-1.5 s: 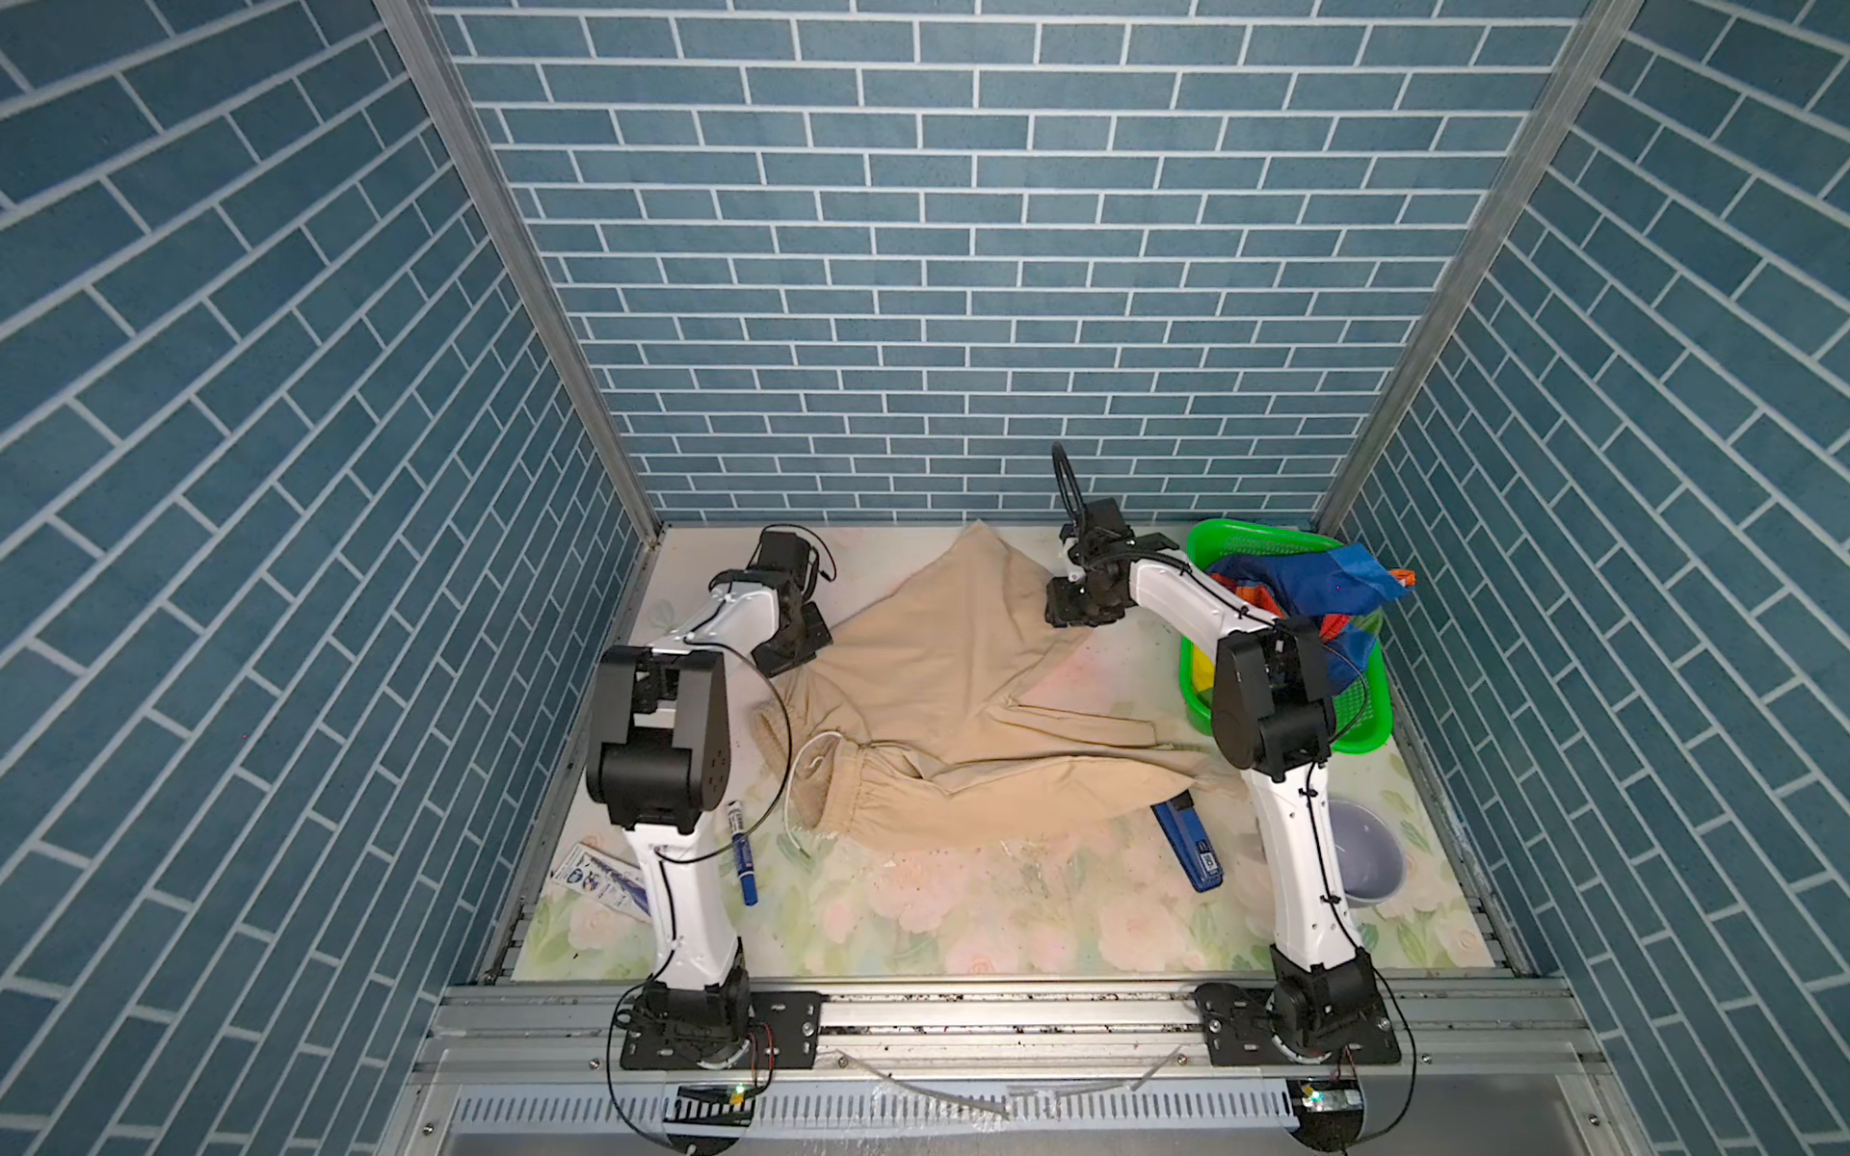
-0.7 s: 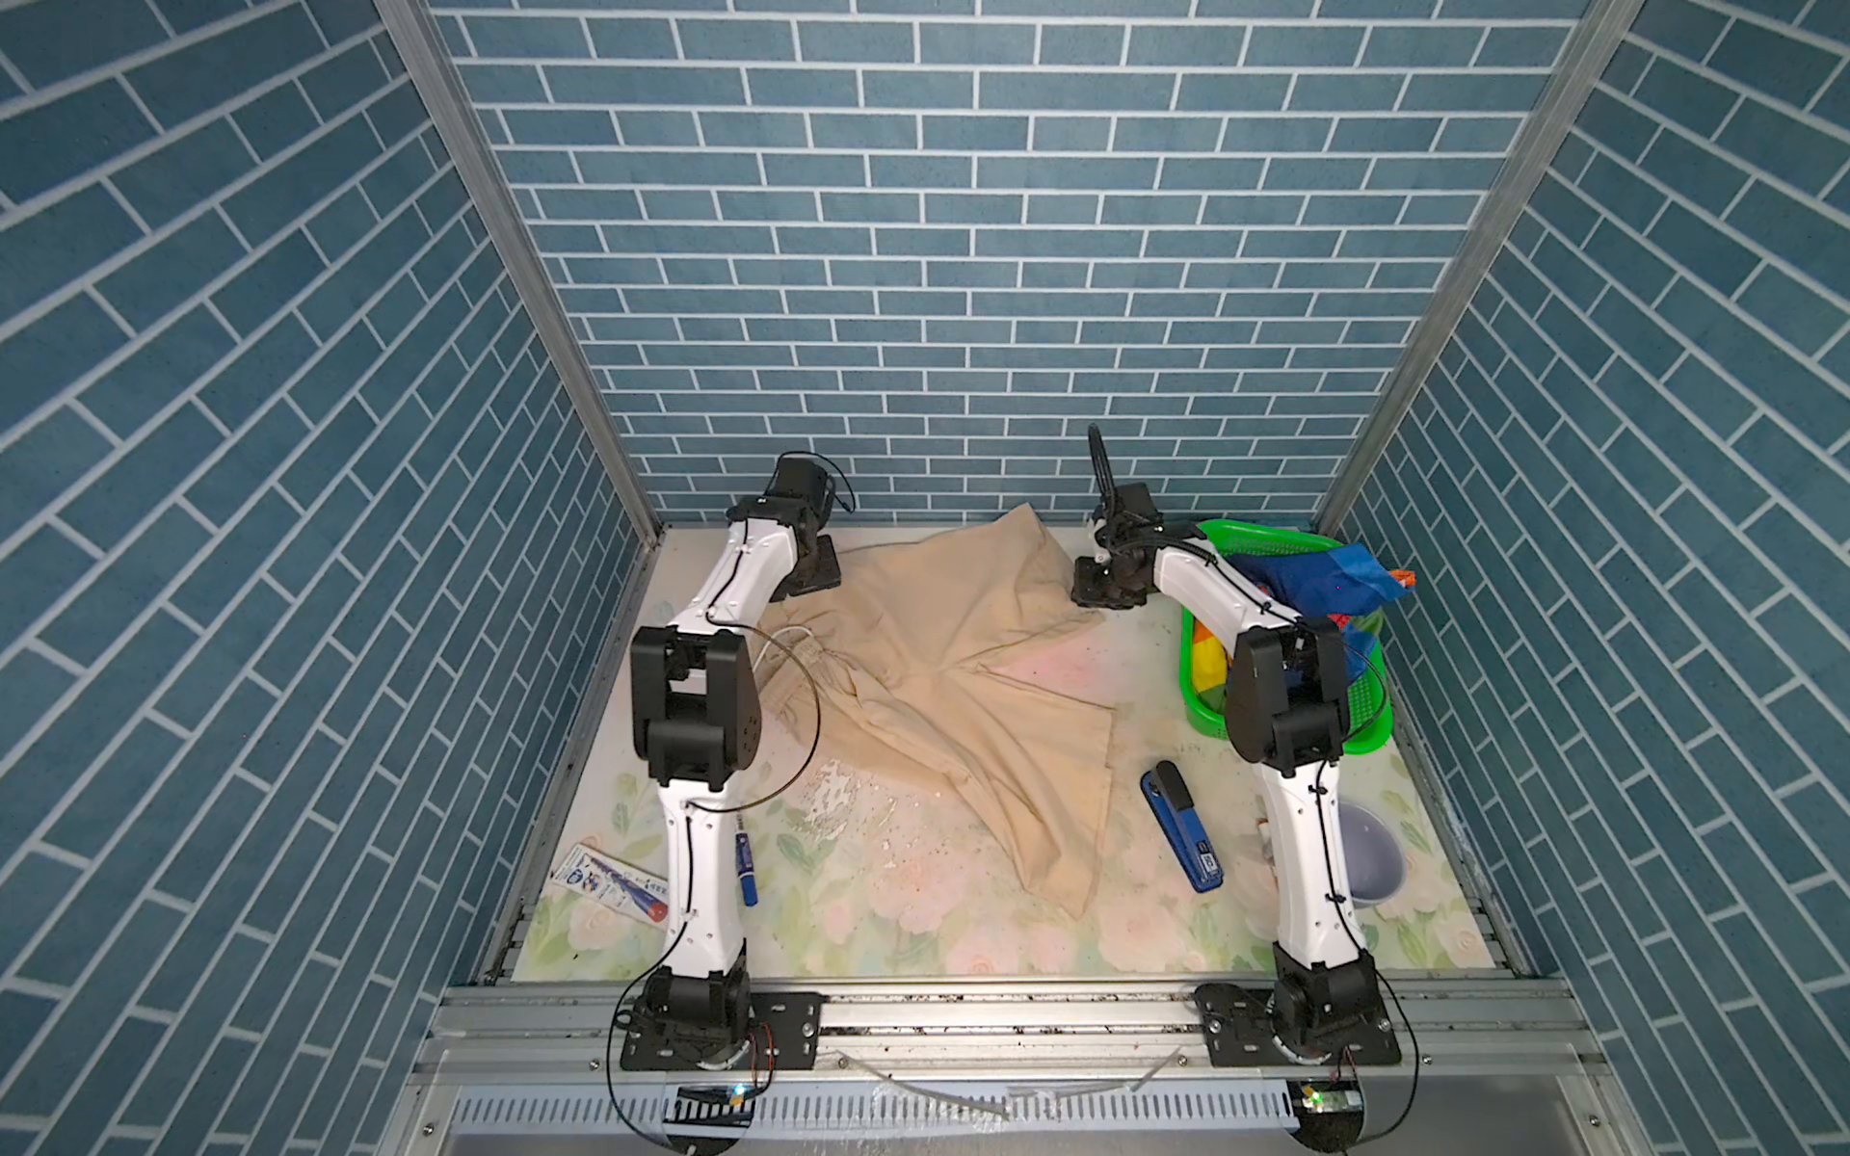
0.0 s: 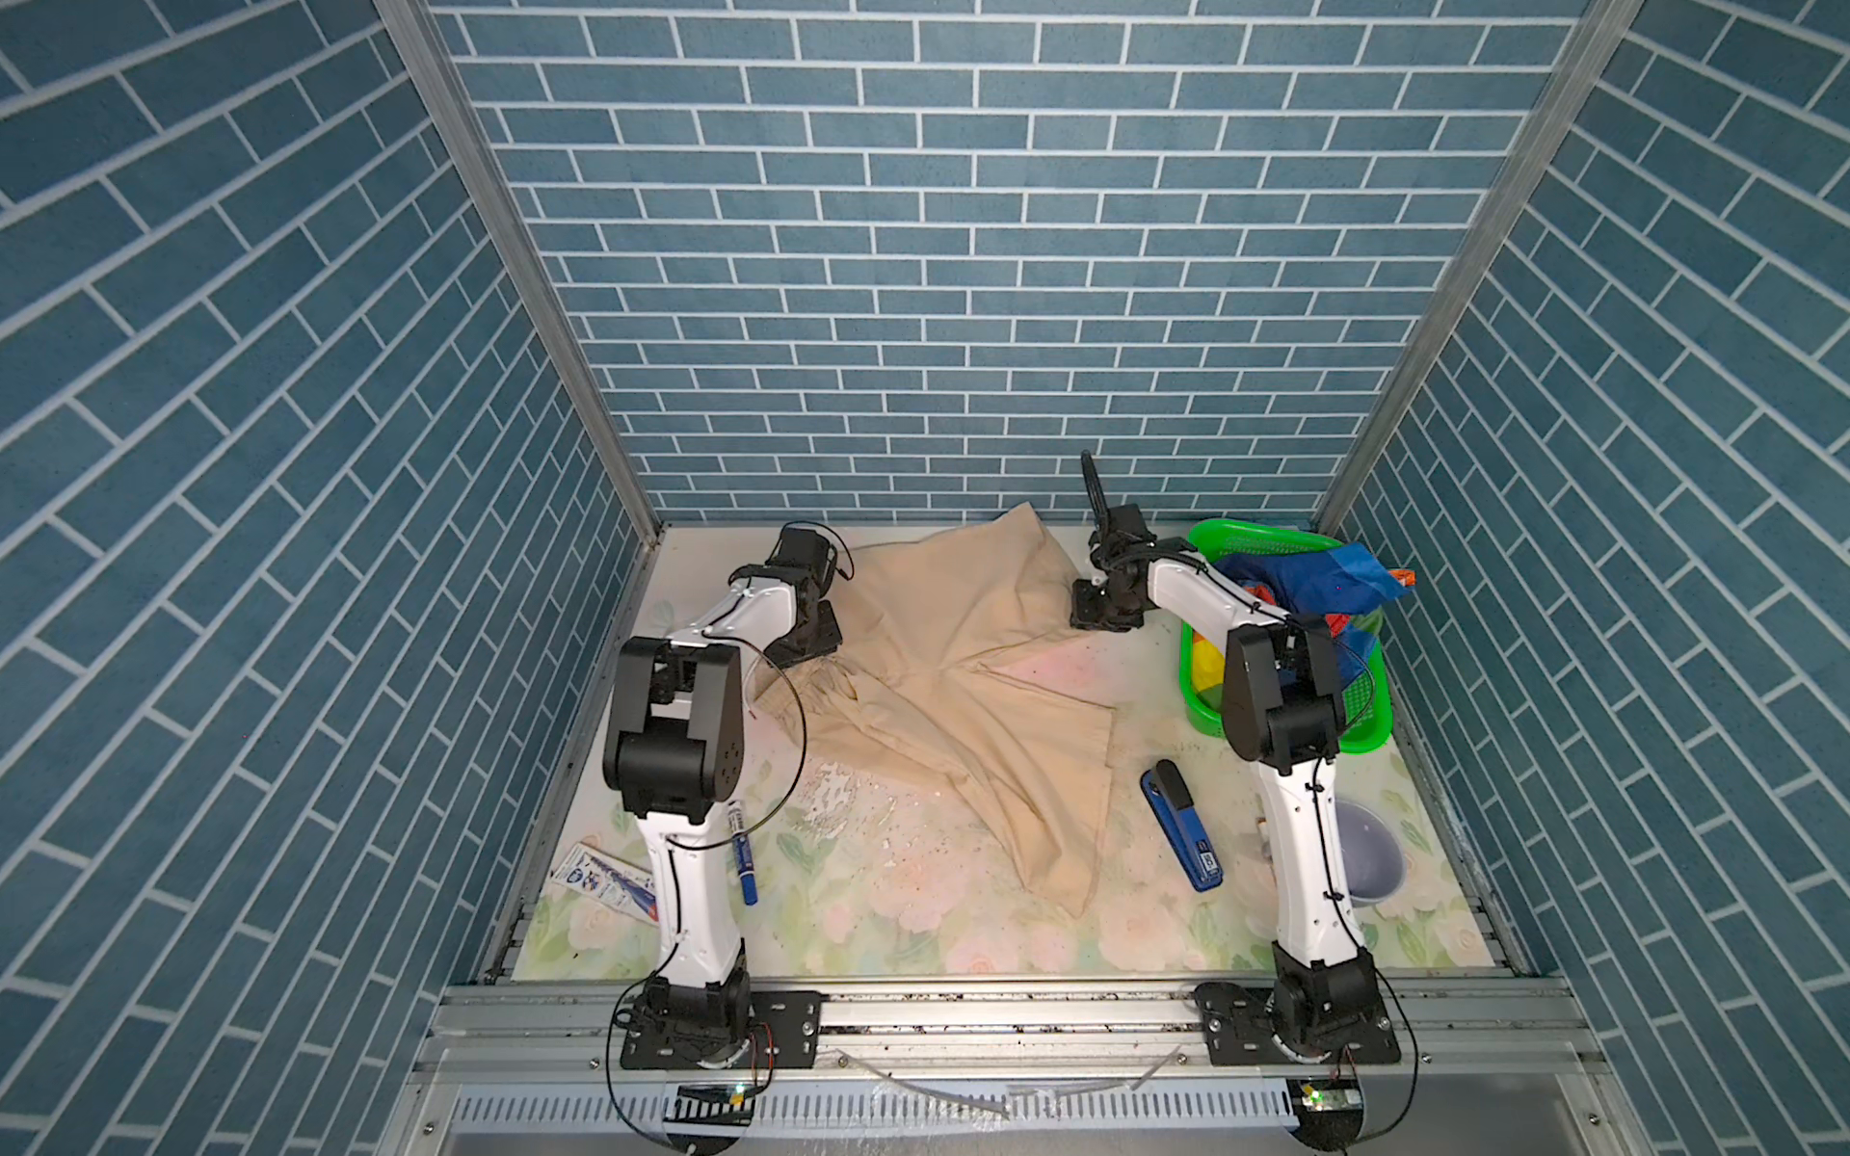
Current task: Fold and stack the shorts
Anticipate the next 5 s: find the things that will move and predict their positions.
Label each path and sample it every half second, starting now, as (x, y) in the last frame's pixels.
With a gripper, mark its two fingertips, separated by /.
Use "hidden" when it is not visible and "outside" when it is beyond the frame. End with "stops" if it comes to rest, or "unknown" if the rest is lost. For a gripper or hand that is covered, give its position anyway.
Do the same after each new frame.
robot's left gripper: (798, 651)/(821, 642) (792, 658)/(815, 649) (792, 659)/(812, 651) (793, 659)/(812, 651) (794, 659)/(809, 652) (794, 659)/(809, 652) (794, 659)/(808, 652) (789, 663)/(816, 649) (759, 685)/(801, 662) (780, 708)/(819, 685) (808, 694)/(825, 681)
robot's right gripper: (1071, 623)/(1091, 625) (1078, 624)/(1093, 625) (1099, 638)/(1100, 638) (1098, 627)/(1112, 630) (1062, 599)/(1088, 602) (1059, 602)/(1072, 603) (1080, 610)/(1081, 610) (1083, 614)/(1112, 618) (1030, 695)/(1073, 677) (1033, 812)/(1067, 781) (1037, 844)/(1068, 816)

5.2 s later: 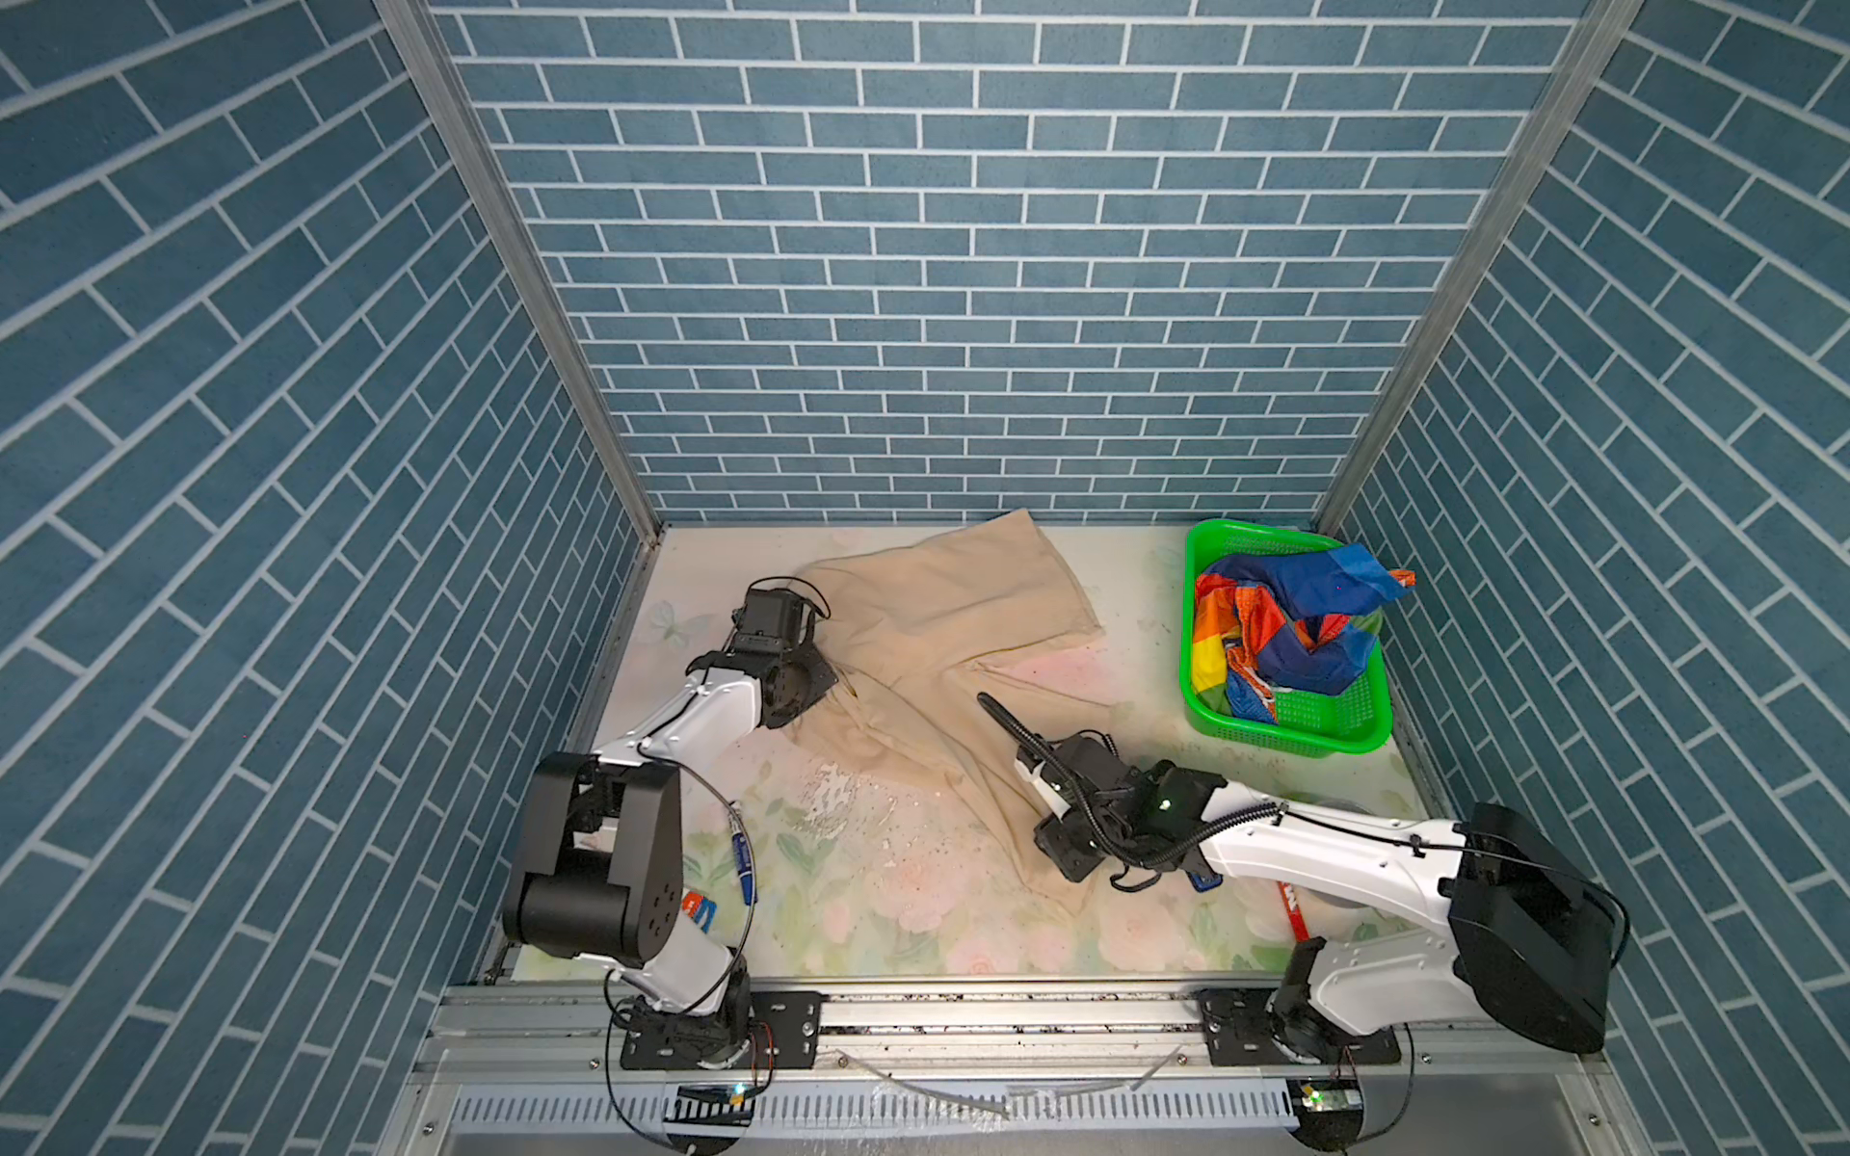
beige shorts: (948, 682) (948, 682) (948, 682) (948, 680) (944, 670) (938, 655) (948, 644) (945, 633) (936, 622) (927, 617) (921, 617)
robot's left gripper: (817, 682)/(818, 681) (814, 693)/(834, 677) (821, 687)/(821, 686) (816, 693)/(816, 693) (793, 741)/(793, 741) (777, 748)/(777, 748) (767, 683)/(767, 683) (749, 671)/(749, 671) (763, 642)/(763, 642) (767, 618)/(767, 618) (741, 628)/(763, 606)
robot's right gripper: (1037, 845)/(1063, 822) (1038, 853)/(1065, 829) (1043, 918)/(1069, 882) (1058, 887)/(1059, 885) (1133, 770)/(1135, 770) (1131, 703)/(1132, 703) (1069, 558)/(1070, 558) (996, 537)/(996, 537) (1003, 519)/(1004, 519) (1006, 478)/(1007, 478) (1012, 482)/(1049, 469)

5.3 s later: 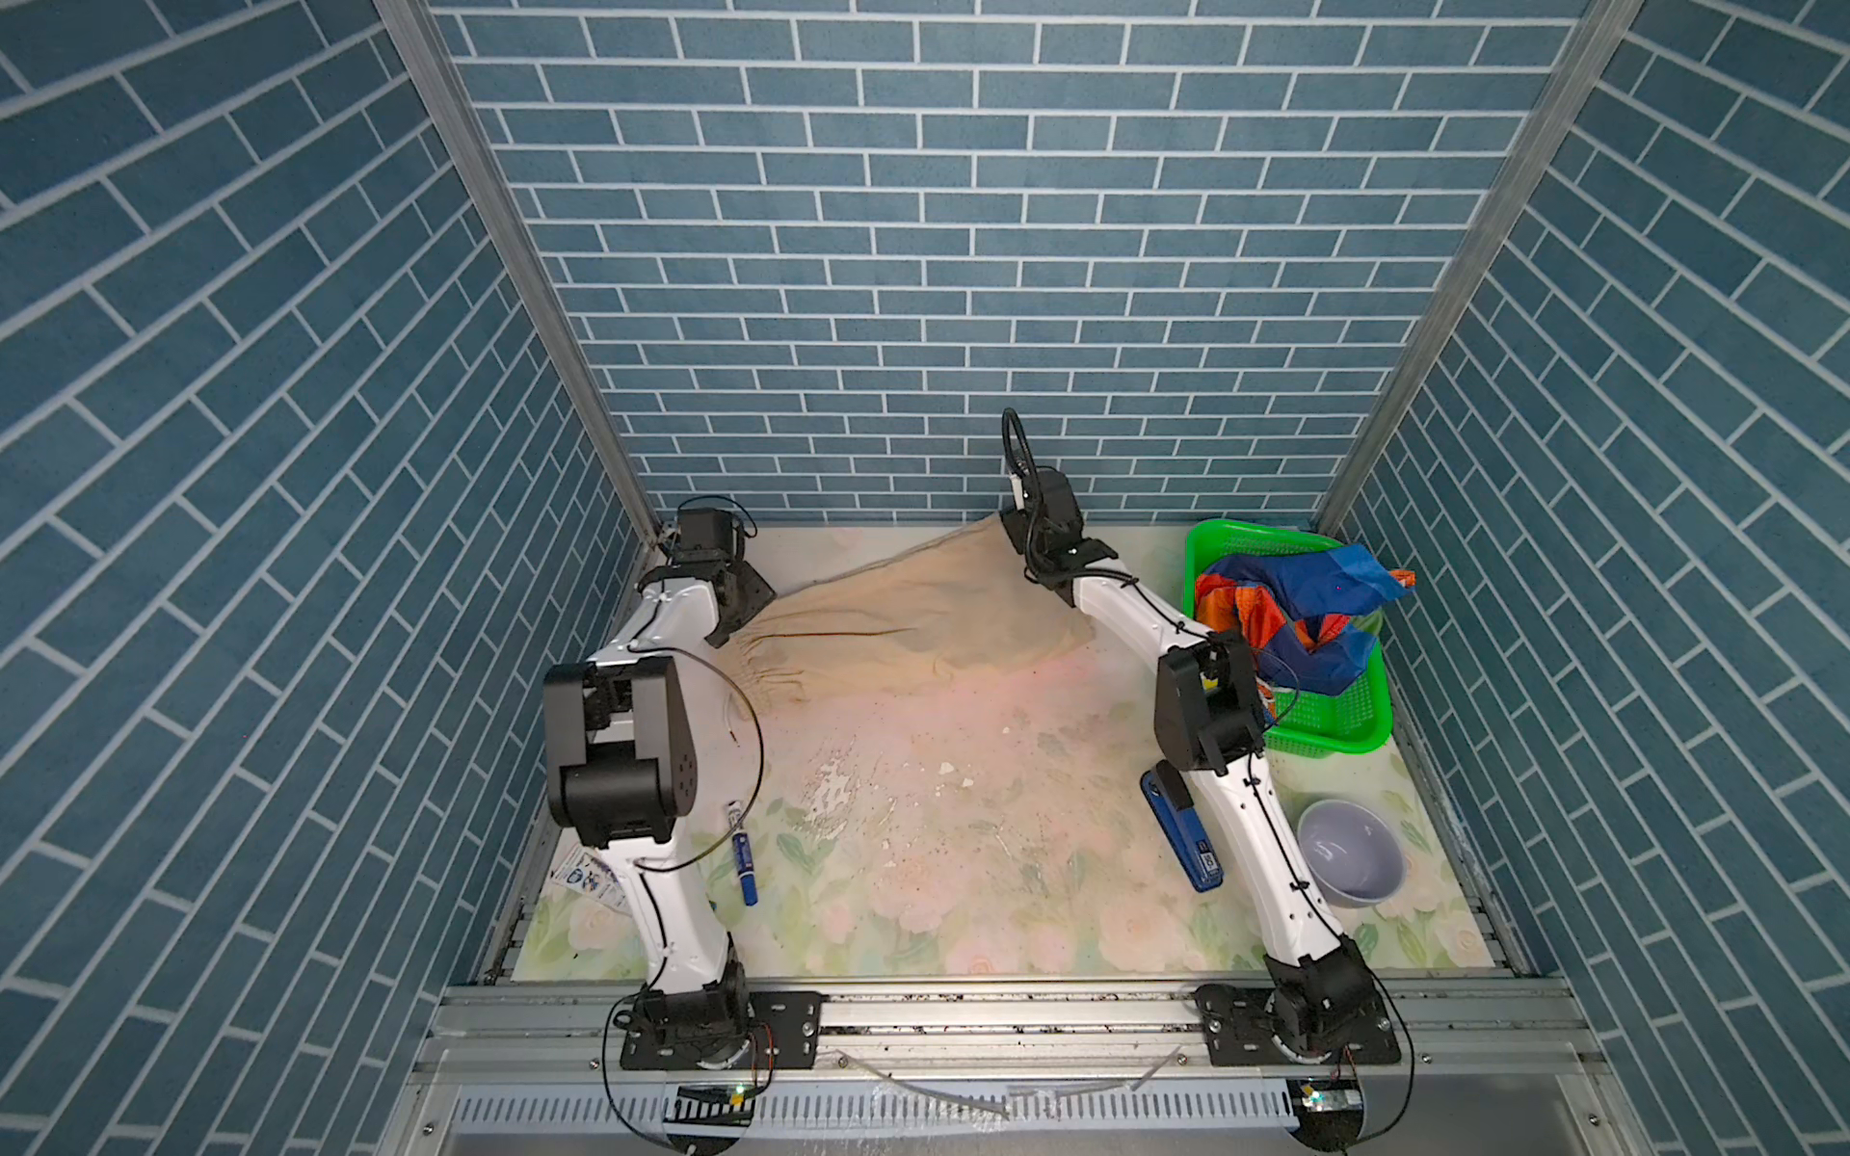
beige shorts: (919, 618) (919, 618) (919, 618) (929, 625) (942, 633) (954, 642) stops
robot's left gripper: (729, 617)/(758, 588) (731, 674)/(771, 640) (736, 720)/(778, 686) (745, 716)/(783, 686) (733, 706)/(773, 673) (736, 729)/(776, 692) (696, 722)/(717, 673) (691, 719)/(707, 670) (704, 739)/(719, 690) stops
robot's right gripper: (1012, 505)/(1049, 490) (1050, 557)/(1099, 552) (1055, 619)/(1096, 626) (1073, 629)/(1075, 629) (1120, 651)/(1122, 652) (1069, 628)/(1118, 624) (845, 666)/(885, 621) (788, 680)/(826, 630) (764, 699)/(798, 642) (759, 712)/(792, 656) (786, 711)/(811, 682)

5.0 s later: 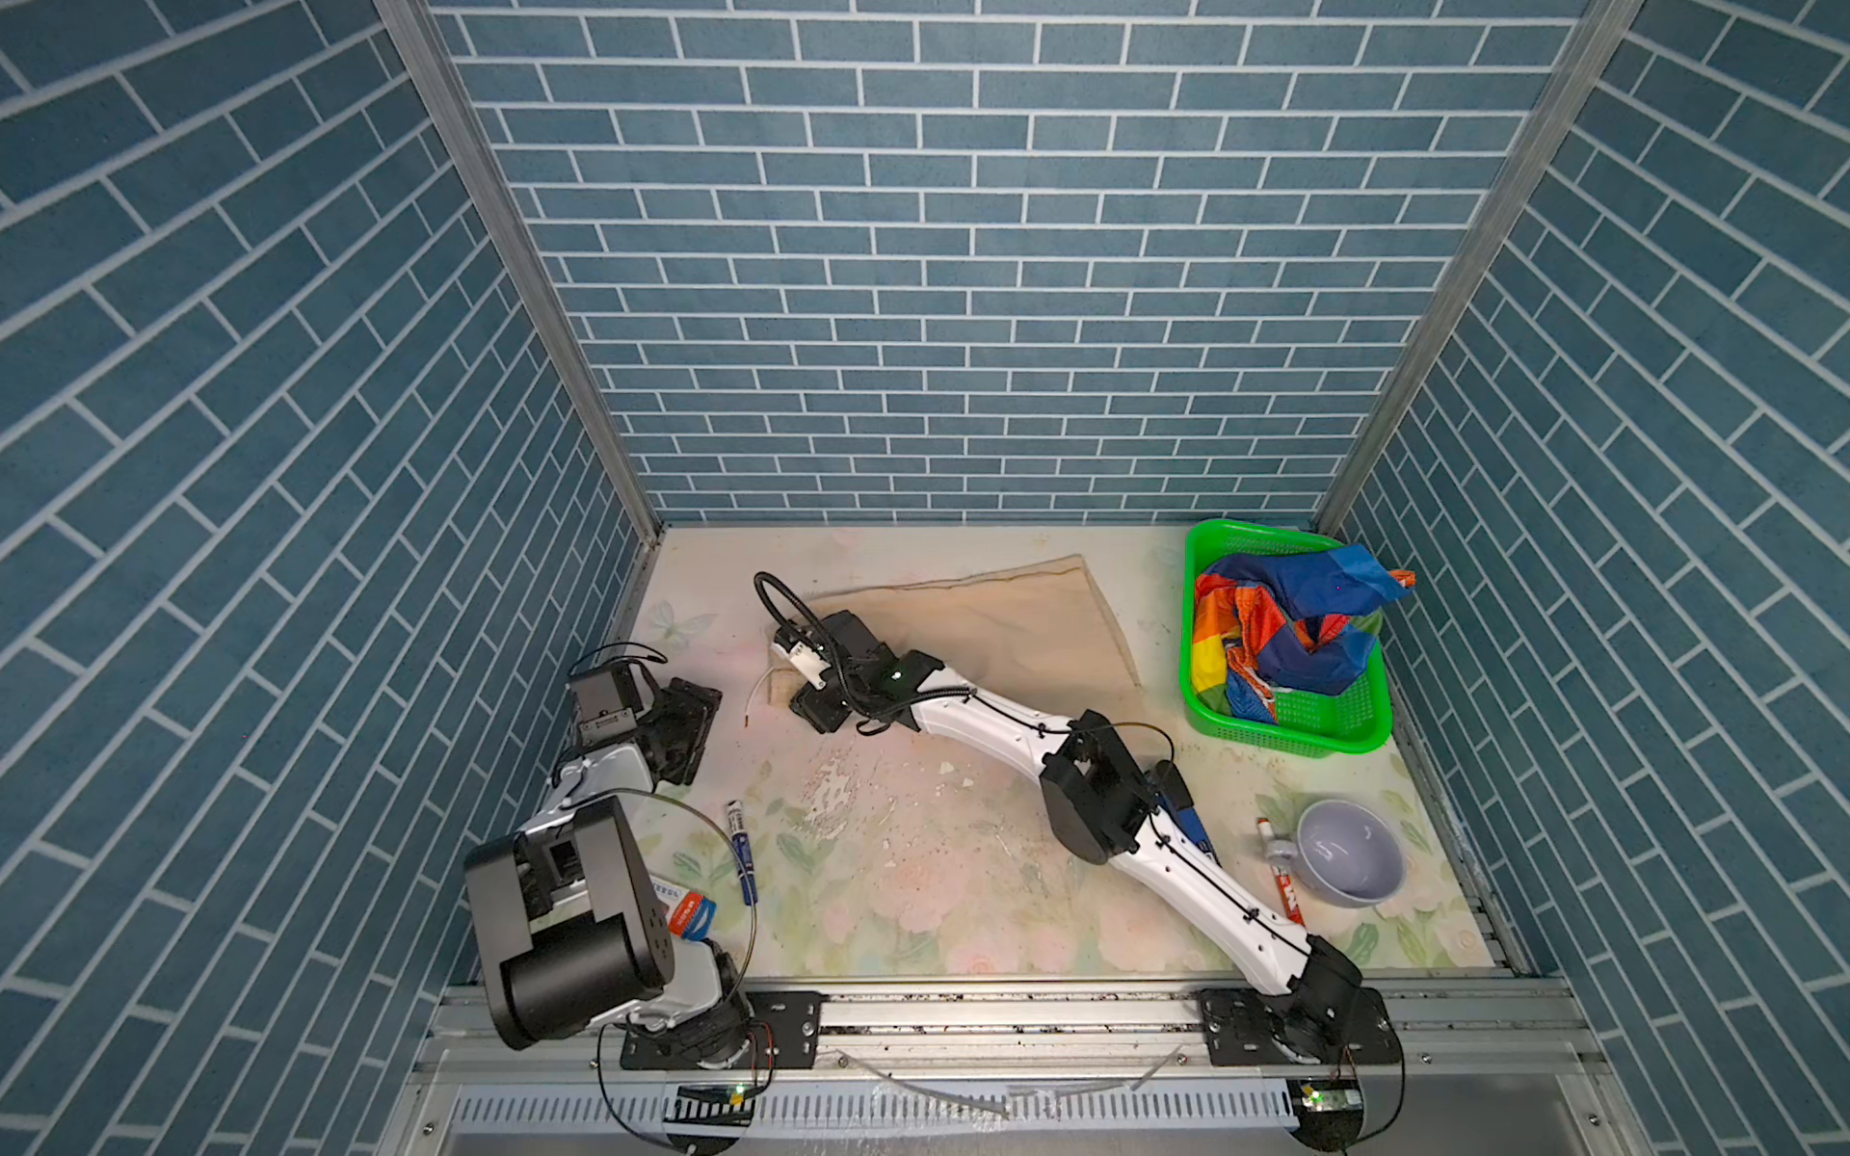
beige shorts: (954, 642) (954, 642) (954, 642) (956, 642) (946, 653) (916, 680) (911, 687) (909, 693) (918, 697) (932, 699) (935, 699)
robot's left gripper: (705, 736)/(720, 688) (755, 718)/(776, 663) (774, 691)/(790, 643) (788, 662)/(788, 662) (785, 661)/(786, 659) (749, 694)/(751, 692) (735, 693)/(737, 691) (724, 664)/(727, 663) (789, 620)/(791, 619) (887, 611)/(889, 610) (967, 624)/(970, 623)
robot's right gripper: (786, 711)/(811, 682) (800, 692)/(806, 687) (803, 690)/(808, 688) (795, 695)/(811, 685) (869, 671)/(907, 658) (907, 693)/(908, 693) (866, 756)/(866, 756) (944, 700)/(945, 700) (1029, 753)/(1030, 753) stops

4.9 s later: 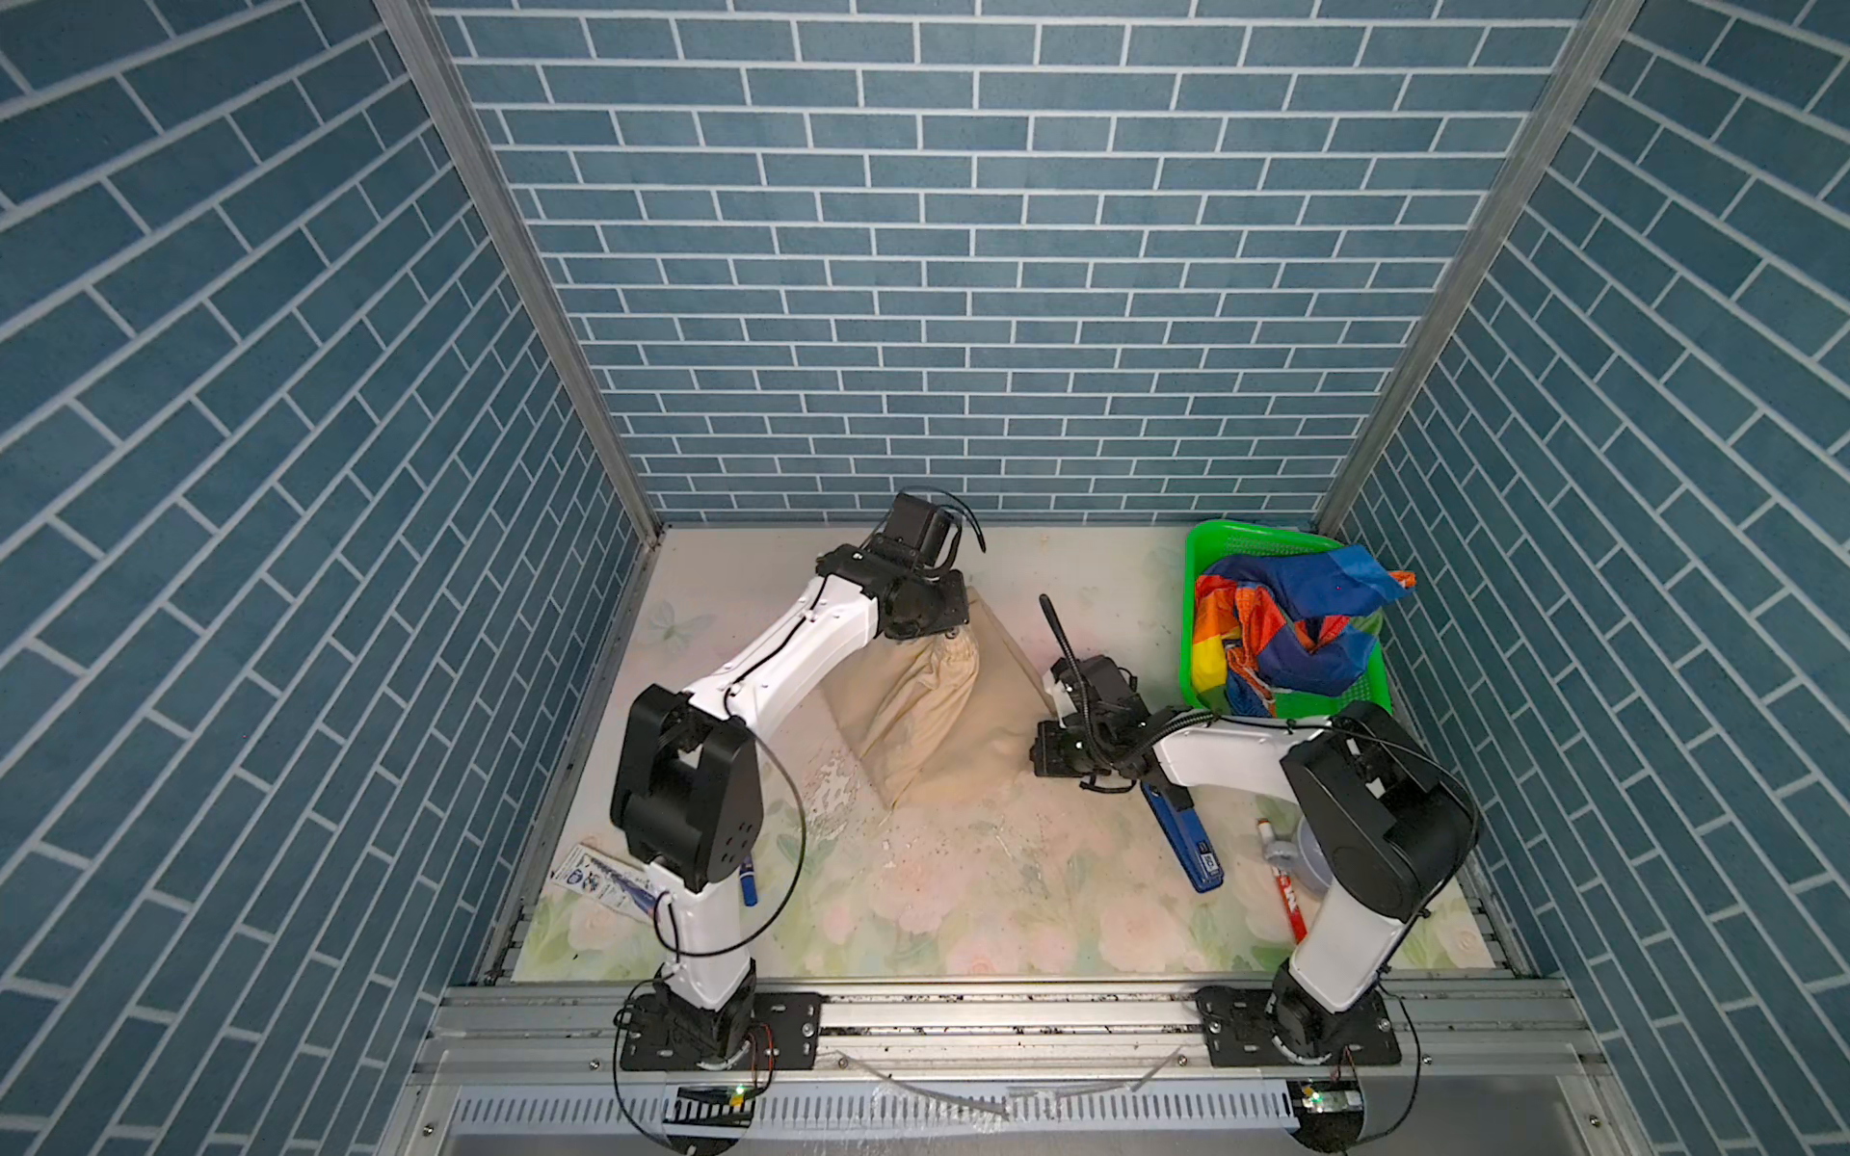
robot's left gripper: (952, 613)/(954, 612) (1003, 651)/(1019, 648) (991, 625)/(1049, 618) (823, 635)/(859, 619) (810, 672)/(843, 647) (826, 667)/(855, 643) (831, 662)/(857, 641) (832, 658)/(857, 637) (848, 651)/(849, 650) (852, 654)/(852, 653) (828, 656)/(856, 635)
robot's right gripper: (1031, 757)/(1032, 757) (1031, 756)/(1032, 757) (1061, 752)/(1062, 752) (961, 761)/(985, 746) (891, 780)/(916, 756) (871, 783)/(898, 757) (883, 795)/(901, 780) (897, 792)/(898, 792) (916, 815)/(917, 814) (938, 845)/(939, 845) (937, 858)/(965, 825)

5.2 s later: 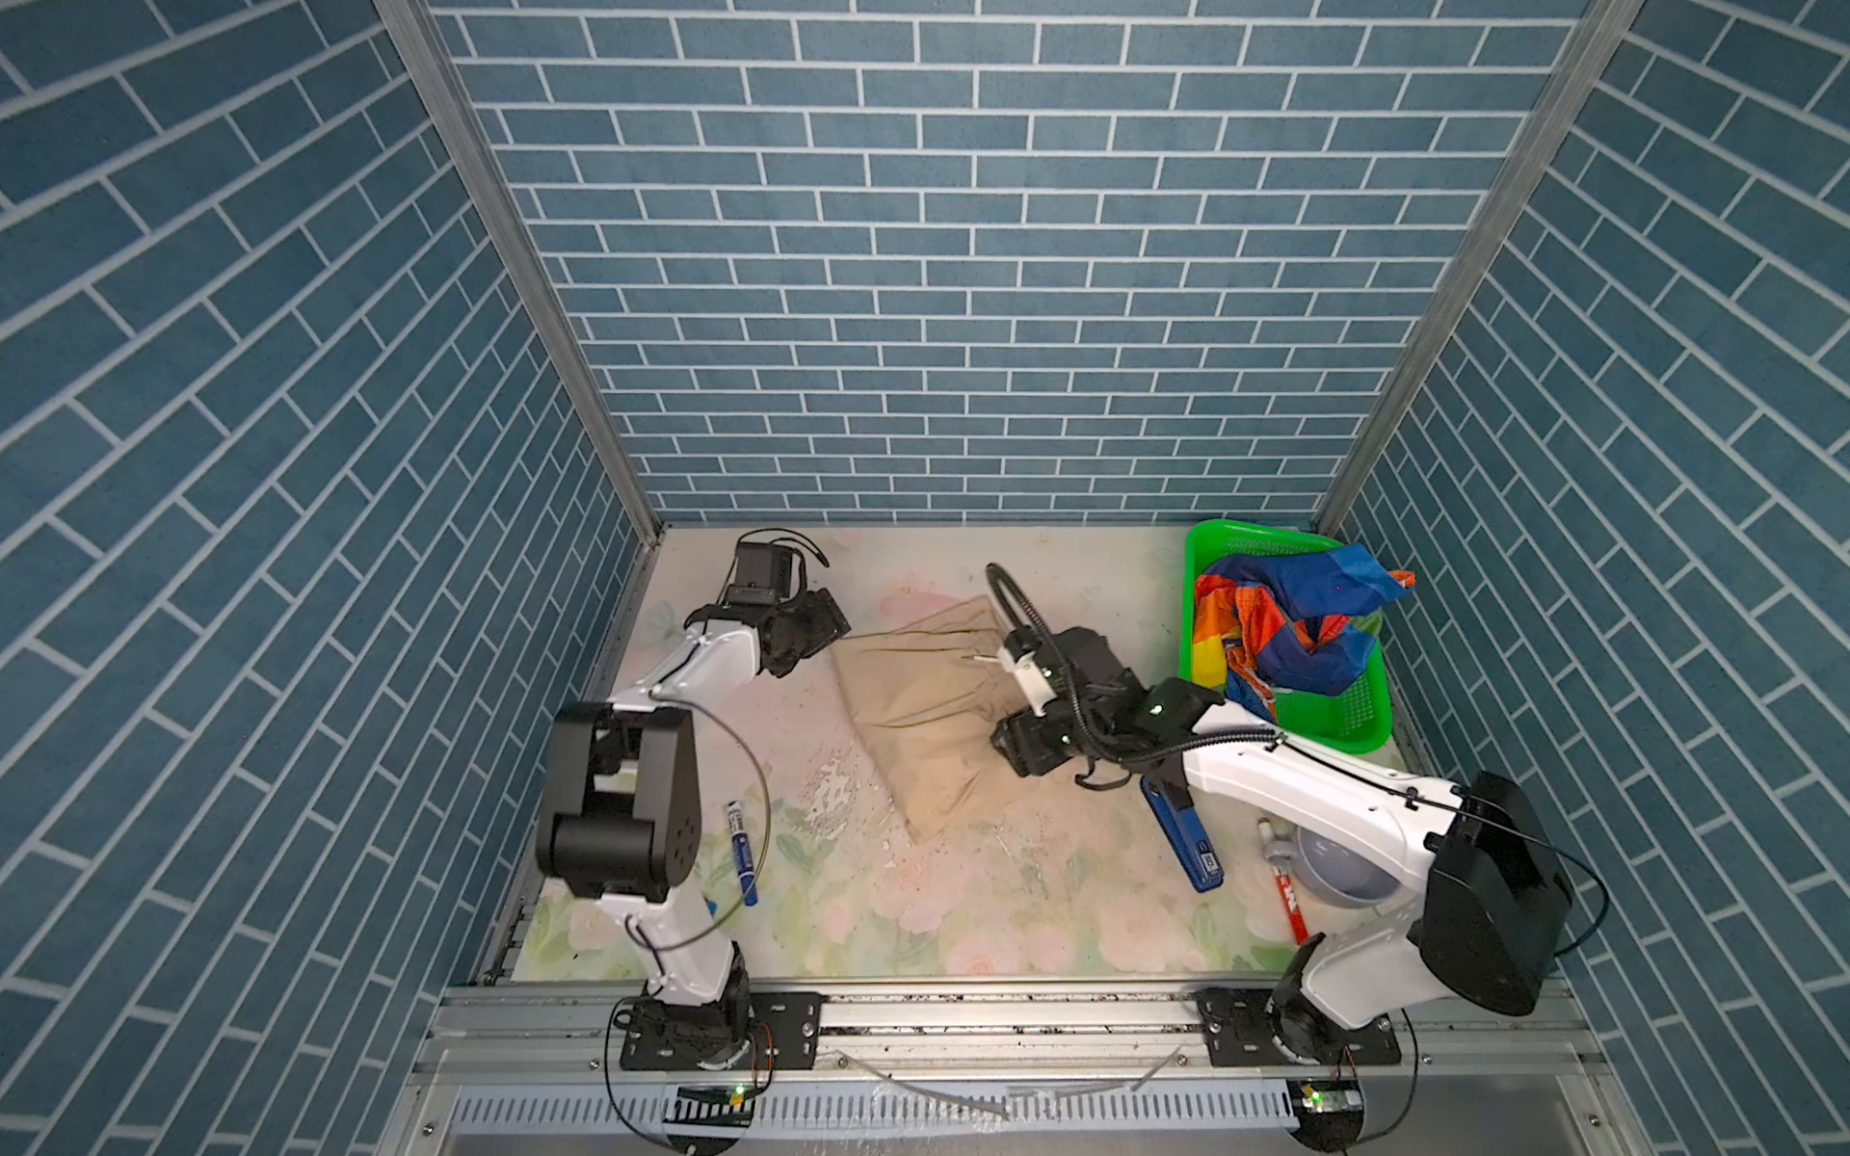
robot's left gripper: (808, 643)/(845, 615) (821, 737)/(859, 709) (832, 741)/(870, 711) (845, 746)/(884, 717) (825, 741)/(865, 705) (805, 762)/(842, 720) (815, 766)/(850, 722) (829, 757)/(861, 713) (854, 740)/(881, 702) (880, 720)/(884, 714) (865, 657)/(866, 657)
robot's right gripper: (992, 743)/(1032, 722) (1013, 694)/(1049, 689) (1045, 699)/(1046, 699) (1070, 686)/(1075, 686) (934, 793)/(964, 753) (891, 823)/(919, 779) (904, 830)/(925, 800) (920, 812)/(921, 811) (910, 789)/(911, 788) (907, 797)/(907, 796) (906, 809)/(934, 783)

